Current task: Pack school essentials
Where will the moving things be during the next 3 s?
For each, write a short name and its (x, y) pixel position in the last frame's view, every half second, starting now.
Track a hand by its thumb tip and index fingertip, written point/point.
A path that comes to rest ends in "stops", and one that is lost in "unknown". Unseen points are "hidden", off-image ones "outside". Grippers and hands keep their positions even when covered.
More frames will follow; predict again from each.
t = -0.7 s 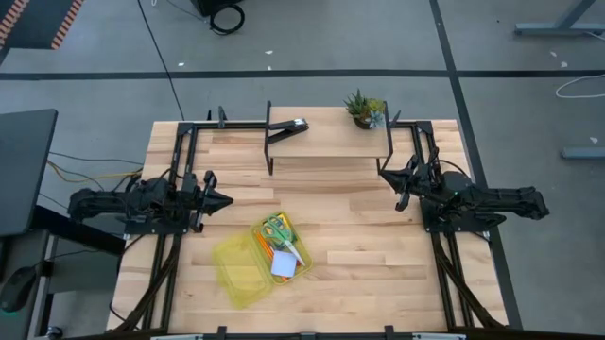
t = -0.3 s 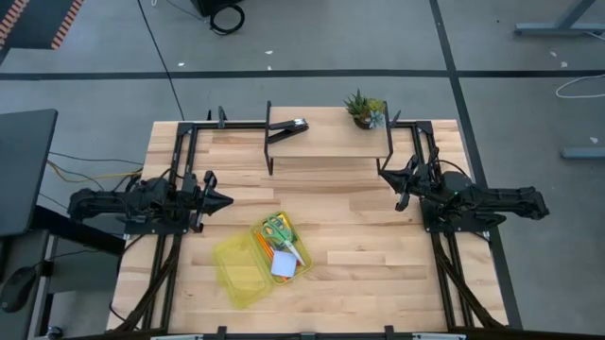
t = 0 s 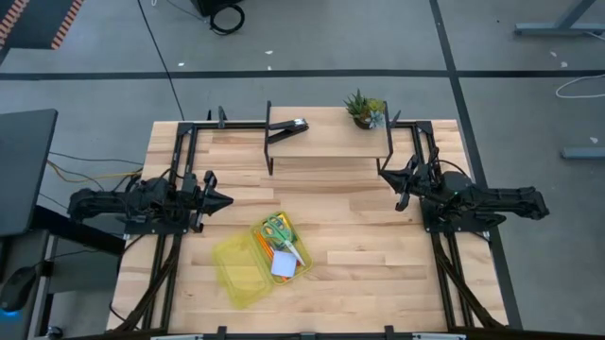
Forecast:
human hand: outside (0, 310)/(7, 288) (0, 304)/(10, 283) (0, 290)/(17, 269) stops

